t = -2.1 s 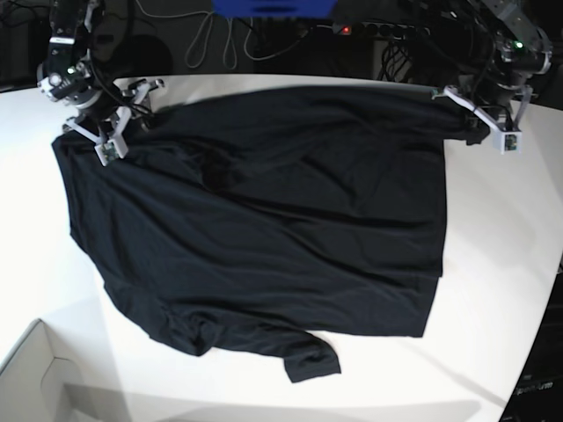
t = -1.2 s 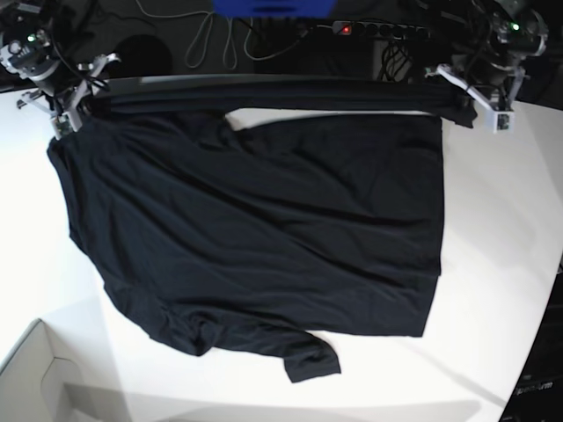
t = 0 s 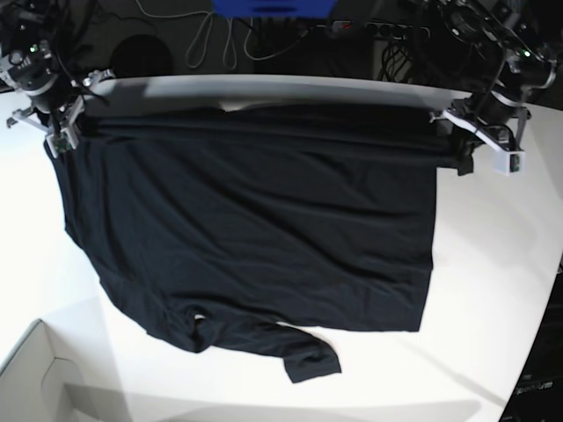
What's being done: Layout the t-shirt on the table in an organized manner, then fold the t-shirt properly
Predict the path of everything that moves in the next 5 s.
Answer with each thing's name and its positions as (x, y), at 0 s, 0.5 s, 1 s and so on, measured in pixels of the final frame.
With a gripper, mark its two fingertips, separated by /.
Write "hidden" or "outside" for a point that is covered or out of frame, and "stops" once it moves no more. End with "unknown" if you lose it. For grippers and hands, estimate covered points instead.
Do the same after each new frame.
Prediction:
black long-sleeved t-shirt: (257, 222) (258, 222) (259, 222) (259, 222) (259, 222) (257, 221) (256, 221) (256, 220) (257, 219) (262, 214) (272, 206)
robot's left gripper: (458, 150)/(457, 150) (432, 146)/(430, 145) (401, 125)/(398, 125) (435, 110)/(394, 110) (432, 118)/(394, 120) (413, 147)/(380, 151) (393, 145)/(391, 145) (394, 147)/(392, 147) (419, 145)/(417, 145) (444, 151)/(441, 151) (474, 149)/(471, 149)
robot's right gripper: (79, 127)/(78, 128) (75, 166)/(73, 166) (78, 165)/(77, 165) (79, 162)/(77, 162) (95, 138)/(65, 147) (163, 108)/(133, 119) (186, 109)/(157, 119) (198, 125)/(170, 134) (166, 113)/(164, 113) (173, 91)/(171, 92) (210, 65)/(208, 66)

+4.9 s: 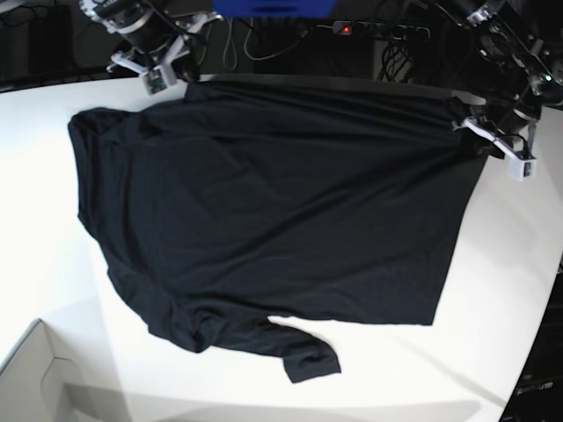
black long-sleeved t-shirt: (272, 206) (274, 207) (274, 213) (273, 217) (273, 221) (279, 219) (286, 217) (291, 215) stops
robot's left gripper: (470, 149)/(468, 149) (472, 161)/(470, 162) (464, 176)/(462, 176) (454, 194)/(452, 195) (444, 201)/(440, 202) (482, 190)/(447, 200) (498, 190)/(459, 198) (525, 185)/(479, 185) (485, 155)/(440, 146) (486, 195)/(443, 190) (491, 189)/(443, 179)
robot's right gripper: (197, 74)/(195, 74) (219, 109)/(217, 110) (212, 171)/(210, 171) (198, 189)/(196, 190) (180, 189)/(175, 191) (159, 182)/(131, 190) (162, 162)/(134, 170) (152, 160)/(124, 166) (143, 156)/(115, 162) (143, 153)/(115, 159) (146, 142)/(118, 149)

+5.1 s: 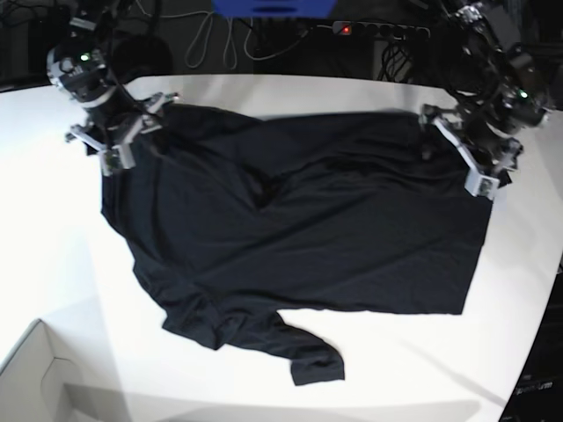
robot's left gripper: (469, 168)/(420, 154) (396, 158)/(352, 128) (407, 142)/(367, 105) (398, 140)/(363, 100) (382, 129)/(379, 126) (402, 192)/(399, 189) (389, 186)/(386, 183) (438, 213)/(401, 184) (491, 160)/(454, 153) (476, 145)/(460, 142) (495, 215)/(492, 214)
robot's right gripper: (161, 149)/(133, 158) (227, 135)/(200, 152) (198, 143)/(171, 159) (198, 143)/(171, 159) (198, 143)/(171, 159) (196, 150)/(168, 166) (193, 146)/(166, 161) (152, 145)/(125, 156) (145, 123)/(118, 132) stops

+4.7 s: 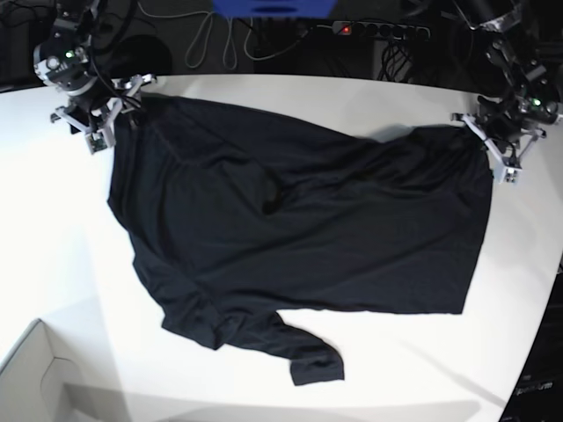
black long-sleeved t-shirt: (289, 217) (287, 219) (287, 219) (287, 219) (288, 219) (288, 219) (288, 218) (298, 207) (305, 197) (309, 189) (309, 188)
robot's left gripper: (477, 144)/(475, 144) (477, 229)/(474, 229) (475, 216)/(467, 212) (523, 195)/(485, 190) (494, 188)/(458, 186) (480, 194)/(447, 194) (465, 192)/(462, 192) (482, 171)/(479, 171) (482, 160)/(479, 160) (496, 146)/(492, 146) (511, 140)/(486, 140)
robot's right gripper: (139, 123)/(113, 132) (141, 123)/(114, 132) (139, 125)/(113, 134) (138, 129)/(111, 138) (136, 133)/(109, 142) (138, 116)/(111, 126) (154, 106)/(127, 116) (136, 108)/(133, 109) (121, 96)/(118, 97) (136, 90)/(125, 94) (119, 105)/(99, 111)

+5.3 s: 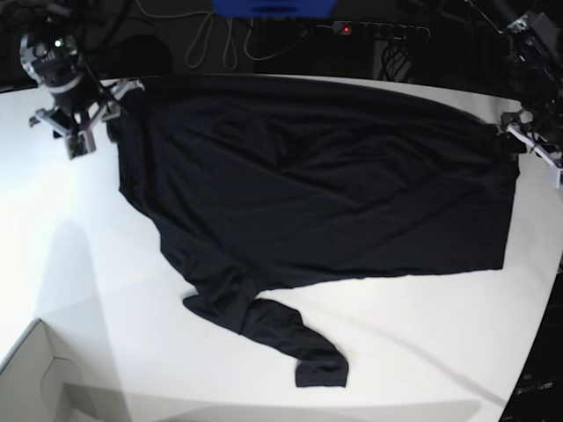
black long-sleeved t-shirt: (309, 188) (309, 188) (309, 188) (309, 188) (309, 188) (308, 188) (308, 188) (308, 188) (306, 185) (303, 179) (300, 167)
robot's left gripper: (536, 154)/(506, 154) (535, 233)/(508, 240) (506, 262)/(481, 269) (517, 258)/(493, 269) (499, 251)/(475, 261) (485, 254)/(484, 254) (478, 256)/(477, 257) (477, 257)/(476, 257) (473, 260)/(472, 260) (468, 265)/(467, 265) (484, 250)/(482, 250)
robot's right gripper: (117, 138)/(95, 144) (151, 221)/(121, 231) (164, 220)/(134, 230) (157, 219)/(128, 230) (158, 230)/(128, 241) (213, 258)/(189, 269) (195, 276)/(169, 279) (221, 264)/(196, 270) (174, 267)/(172, 267) (177, 240)/(175, 241) (181, 196)/(179, 197)

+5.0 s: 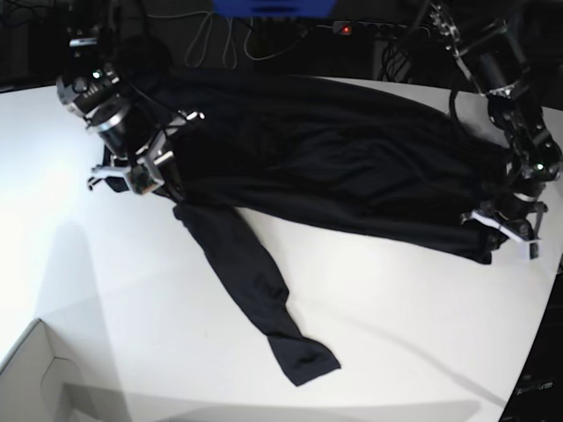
black long-sleeved t-shirt: (300, 167) (296, 158) (293, 153) (293, 152) (294, 152) (294, 152) (294, 152) (294, 152) (294, 152) (296, 149) (306, 145)
robot's left gripper: (484, 250)/(482, 250) (508, 220)/(506, 220) (497, 192)/(496, 192) (495, 177)/(494, 177) (503, 174)/(478, 176) (535, 202)/(505, 205) (365, 313)/(325, 305) (255, 266)/(222, 256) (250, 262)/(242, 259) (264, 288)/(262, 288) (379, 216)/(378, 217)
robot's right gripper: (181, 196)/(179, 197) (185, 144)/(182, 145) (180, 114)/(178, 115) (191, 99)/(186, 102) (176, 124)/(153, 136) (173, 160)/(144, 174) (145, 150)/(117, 161) (142, 134)/(114, 145) (145, 131)/(117, 141) (145, 132)/(118, 143) (166, 128)/(139, 141)

